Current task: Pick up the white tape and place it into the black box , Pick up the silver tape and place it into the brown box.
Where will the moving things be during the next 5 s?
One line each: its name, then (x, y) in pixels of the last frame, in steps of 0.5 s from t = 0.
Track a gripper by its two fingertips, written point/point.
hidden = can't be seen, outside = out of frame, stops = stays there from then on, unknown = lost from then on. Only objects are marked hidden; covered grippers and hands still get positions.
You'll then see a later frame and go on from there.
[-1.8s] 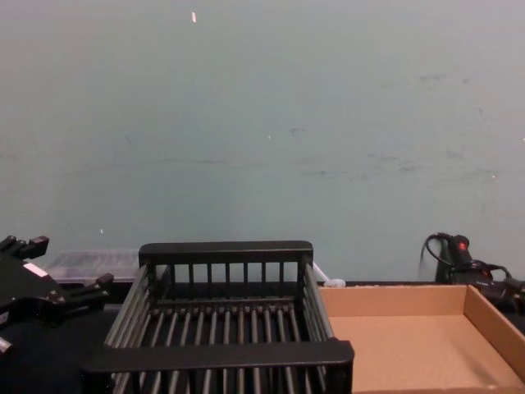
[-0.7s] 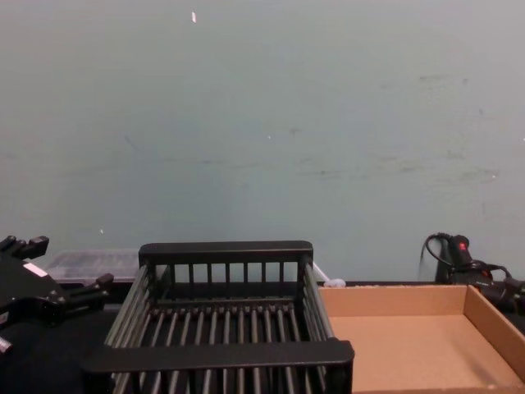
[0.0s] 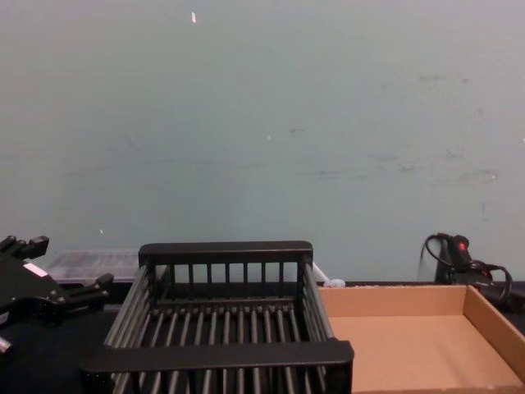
robot's right gripper: (515, 292)/outside outside outside outside outside outside outside outside outside outside outside

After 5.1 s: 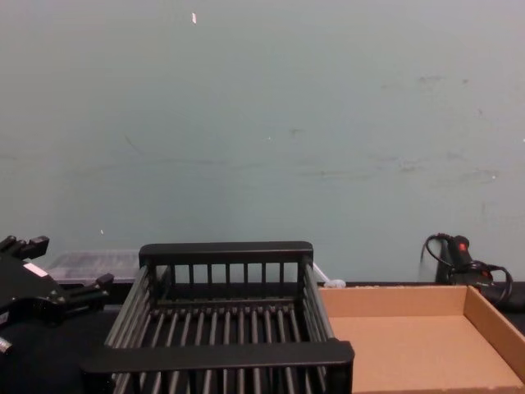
white tape roll: hidden (523, 378) (504, 338) (453, 299) (391, 287) (327, 280) (293, 270) (275, 270) (258, 274) (258, 281) (260, 296)
robot's right gripper: outside outside outside (482, 263)/(488, 262) (409, 256)/(416, 255) (352, 250)/(358, 248) (322, 243)/(328, 241) (303, 243)/(309, 242) (286, 247)/(292, 245) (286, 253)/(292, 251) (284, 253)/(293, 250)

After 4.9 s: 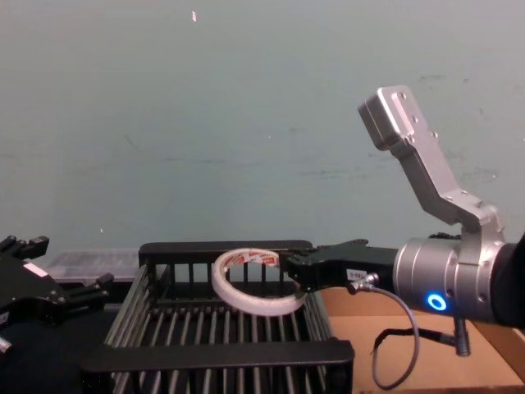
white tape roll: (258, 282) (267, 355) stops
robot's right gripper: (286, 253)/(292, 251) (273, 256)/(299, 247) (261, 260)/(311, 244) (275, 251)/(328, 237) (293, 265)/(347, 250) (314, 284)/(368, 263) (341, 302)/(392, 270) (359, 327)/(410, 289) outside/(427, 353) outside outside

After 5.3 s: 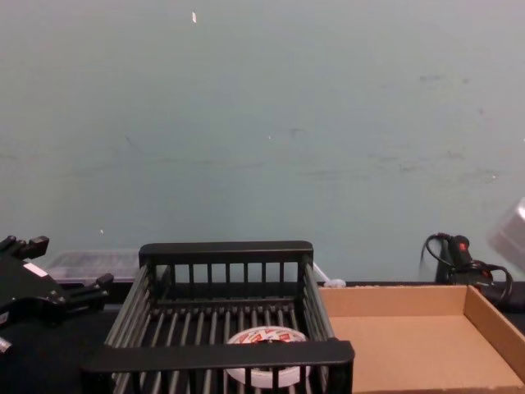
robot's right gripper: outside outside outside outside outside outside outside outside outside (361, 392)/(369, 384) (369, 342)/(378, 335)

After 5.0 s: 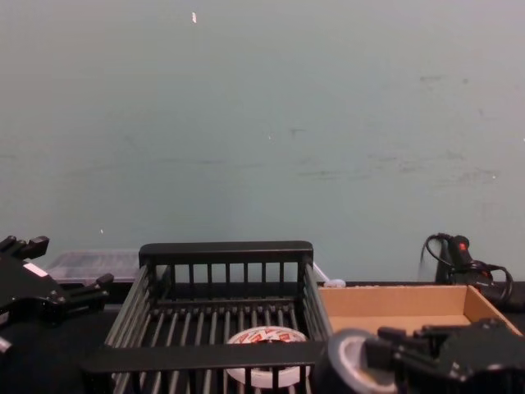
silver tape roll: (361, 376) (387, 333) (404, 305) (410, 297) (413, 305) (418, 317) (421, 326) (421, 326) (422, 355) stops
robot's right gripper: (369, 342)/(378, 335) (396, 298)/(405, 295) (420, 278)/(429, 277) (426, 276)/(436, 275) (424, 285)/(433, 284) (430, 297)/(439, 295) (433, 307)/(442, 305) (433, 306)/(442, 304) (420, 307)/(449, 302) (409, 309)/(461, 300) (402, 294)/(456, 283)

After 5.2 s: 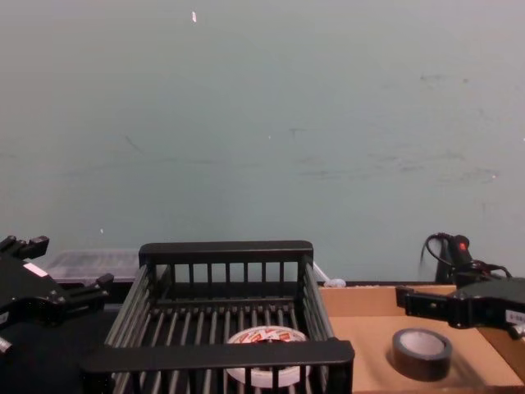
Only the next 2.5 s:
robot's right gripper: (402, 287)/(458, 277) (415, 280)/(475, 269) (426, 285)/(491, 275) (432, 310)/(500, 295) stops

